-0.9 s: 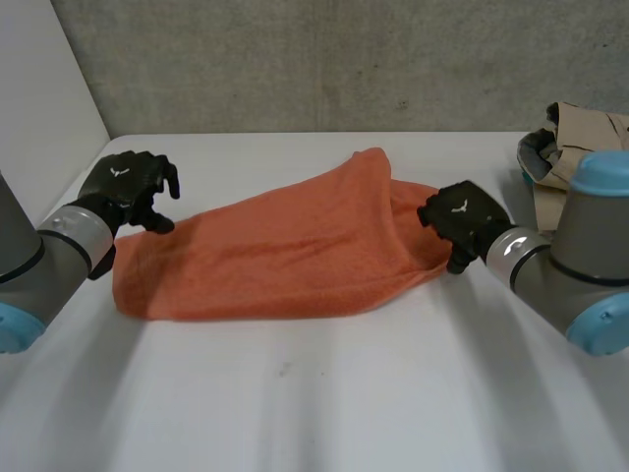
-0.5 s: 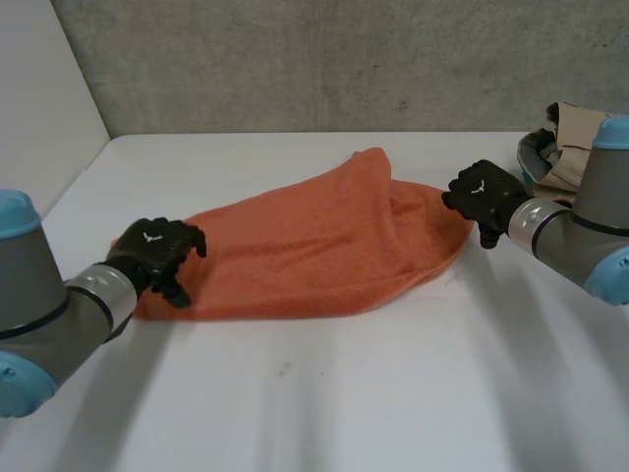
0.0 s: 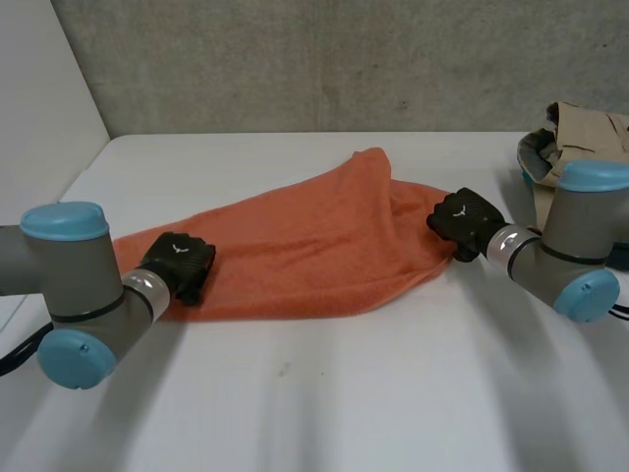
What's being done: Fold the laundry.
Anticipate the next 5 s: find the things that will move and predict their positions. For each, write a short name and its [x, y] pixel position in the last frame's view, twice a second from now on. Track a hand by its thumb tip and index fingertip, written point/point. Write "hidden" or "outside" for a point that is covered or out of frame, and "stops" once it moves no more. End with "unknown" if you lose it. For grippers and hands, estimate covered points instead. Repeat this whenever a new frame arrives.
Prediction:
orange towel: [300, 246] [303, 250] [310, 256] [316, 262] [303, 267] [303, 267] [303, 269] [295, 274] [298, 106] [326, 184] [332, 225]
left black-gloved robot hand: [194, 300]/[208, 272] [180, 281]/[189, 264] [190, 280]/[198, 264] [200, 279]/[207, 264] [198, 242]/[203, 223] [188, 292]/[211, 240] [189, 319]/[208, 285] [149, 276]/[156, 254] outside [135, 200]/[141, 182] [126, 209]/[130, 191]
right black-gloved robot hand: [461, 257]/[439, 235] [480, 235]/[469, 225] [478, 232]/[467, 220] [476, 228]/[465, 215] [441, 229]/[431, 216] [432, 229]/[421, 204] [437, 264]/[425, 242] [469, 292]/[451, 275] outside [453, 286]/[422, 244] [469, 273]/[435, 234]

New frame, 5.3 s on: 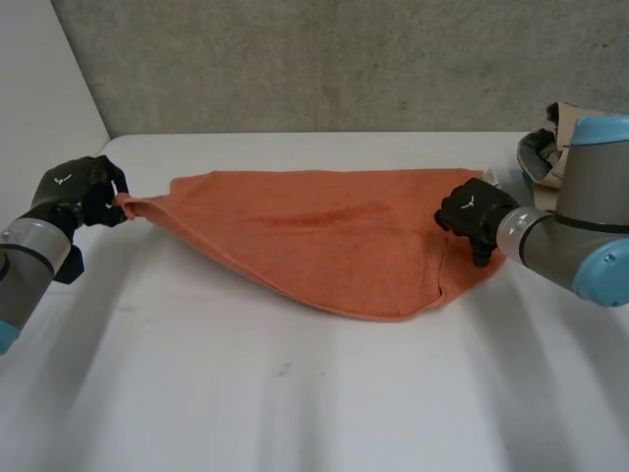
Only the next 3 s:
orange towel: [332, 233] [332, 233] [330, 266] [322, 200] [307, 113] [322, 280] [329, 276]
left black-gloved robot hand: [120, 215]/[123, 198] [120, 217]/[123, 200] [87, 285]/[94, 264] [57, 224]/[68, 199] [56, 124]/[64, 103] [56, 318]/[75, 302] [96, 268]/[108, 253]
right black-gloved robot hand: [481, 263]/[444, 226] [478, 270]/[455, 240] [561, 296]/[534, 269] [587, 212]/[568, 186] [557, 112]/[552, 84] [587, 305]/[565, 281] [551, 257]/[538, 235]

